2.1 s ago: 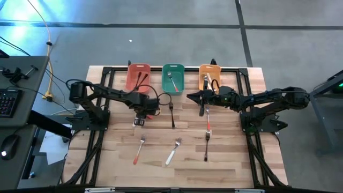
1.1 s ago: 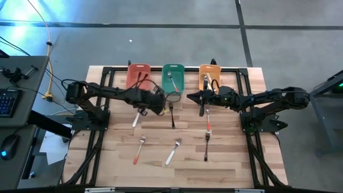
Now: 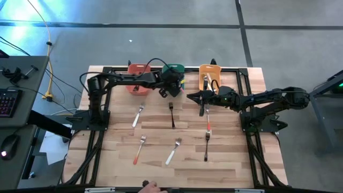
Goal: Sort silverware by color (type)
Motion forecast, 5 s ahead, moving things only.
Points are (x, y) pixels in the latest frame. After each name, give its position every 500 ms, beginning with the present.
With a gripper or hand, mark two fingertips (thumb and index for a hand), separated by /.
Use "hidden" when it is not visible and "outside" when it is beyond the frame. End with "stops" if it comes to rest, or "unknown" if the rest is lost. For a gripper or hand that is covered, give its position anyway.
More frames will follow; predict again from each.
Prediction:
black fork: (172, 115) (172, 115) (172, 115) (172, 115) (172, 115) (172, 115) (172, 115) (172, 115) (174, 114) (167, 115) (162, 116)
human hand: (155, 183)/(166, 191) (151, 178)/(164, 187) (148, 179)/(163, 184) outside outside outside outside outside outside outside outside
robot's left gripper: (178, 85)/(178, 85) (176, 82)/(176, 82) (176, 82)/(175, 82) (175, 77)/(175, 78) (167, 85)/(167, 85) (160, 101)/(160, 101) (155, 101)/(155, 101) (148, 96)/(148, 96) (144, 93)/(144, 93) (144, 95)/(144, 95) (141, 93)/(141, 93)
robot's right gripper: (187, 96)/(187, 96) (187, 96)/(187, 96) (187, 96)/(187, 96) (187, 96)/(187, 96) (187, 95)/(187, 95) (185, 98)/(186, 98) (175, 107)/(176, 105) (168, 109)/(172, 106) (170, 110)/(173, 108) (163, 112)/(163, 112) (156, 110)/(156, 110)

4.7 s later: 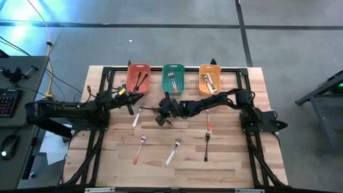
black fork: (162, 115) (162, 116) (162, 116) (161, 117) (161, 117) (161, 117) (160, 116) (159, 116) (158, 116) (158, 114) (154, 107)
robot's right gripper: (157, 111)/(157, 111) (158, 114)/(159, 113) (158, 115)/(160, 113) (155, 112)/(157, 108) (157, 113)/(159, 109) (160, 114)/(161, 112) (159, 114)/(159, 113) (157, 115)/(158, 112) (154, 116)/(156, 113) (155, 114)/(155, 114) (150, 108)/(150, 108)

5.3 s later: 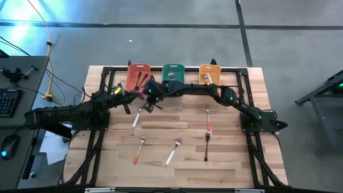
black fork: (151, 102) (144, 87) (140, 78) (141, 80) stops
robot's left gripper: (140, 93)/(140, 93) (139, 93)/(139, 93) (139, 92)/(139, 92) (139, 92)/(139, 92) (139, 93)/(139, 93) (140, 96)/(140, 96) (142, 102)/(142, 102) stops
robot's right gripper: (147, 101)/(147, 101) (138, 75)/(138, 75) (139, 76)/(139, 76) (140, 78)/(141, 77) (148, 78)/(148, 78) (167, 90)/(167, 90) (191, 106)/(191, 106) (204, 113)/(205, 112) (208, 112)/(212, 111) (206, 115)/(211, 114) (204, 117)/(205, 117)

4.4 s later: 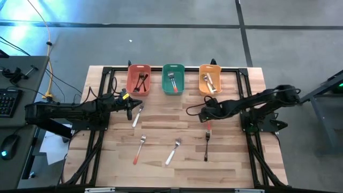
red-handled fork: (208, 118) (205, 120) (202, 122) (201, 123) (201, 123) (201, 123) (200, 119) (194, 107) (183, 92) (179, 85) (176, 81)
robot's right gripper: (206, 114)/(210, 113) (206, 116)/(207, 116) (195, 106)/(195, 106) (201, 118)/(205, 115) (199, 122)/(202, 118) (198, 122)/(201, 118) (200, 118)/(200, 118) (192, 109)/(192, 109) (175, 78)/(175, 78) (171, 78)/(171, 78) (173, 81)/(174, 79)

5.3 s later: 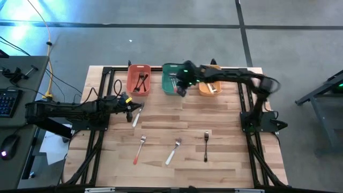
white-handled fork: (138, 115) (138, 115) (138, 115) (139, 116) (142, 120) (143, 121) (144, 123) (143, 121) (144, 118) (157, 114) (160, 112)
robot's left gripper: (141, 105)/(141, 105) (136, 108)/(136, 108) (137, 110)/(140, 113) (138, 114)/(140, 116) (149, 115)/(149, 115) (147, 116)/(147, 118) (148, 118)/(149, 121) (146, 121)/(146, 121) (151, 119)/(151, 119) (160, 112)/(160, 112) (162, 109)/(162, 109)
robot's right gripper: (177, 85)/(177, 85) (190, 88)/(190, 88) (189, 92)/(189, 92) (187, 96)/(188, 96) (185, 100)/(185, 99) (179, 106)/(180, 102) (179, 106)/(180, 102) (180, 107)/(181, 102) (180, 108)/(181, 104) (171, 116)/(172, 110) (157, 117)/(157, 110)

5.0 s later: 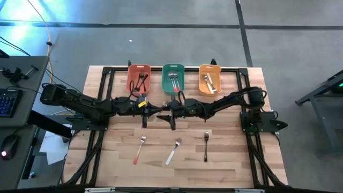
white-handled fork: (160, 112) (162, 109) (198, 84) (207, 81) (208, 81) (205, 84) stops
red-handled fork: (139, 150) (139, 150) (139, 150) (139, 150) (139, 150) (139, 150) (139, 150) (139, 150) hidden (158, 118) (170, 88)
robot's left gripper: (162, 109)/(162, 109) (161, 106)/(161, 107) (157, 108)/(157, 110) (156, 110)/(156, 112) (155, 112)/(155, 114) (154, 122)/(154, 124) (143, 135)/(144, 138) (139, 139)/(143, 144) (142, 140)/(142, 141) (158, 121)/(158, 121) (173, 81)/(173, 81)
robot's right gripper: (157, 117)/(157, 110) (159, 110)/(159, 110) (192, 86)/(192, 86) (209, 78)/(209, 78) (208, 81)/(210, 79) (206, 74)/(207, 74) (193, 87)/(193, 87) stops

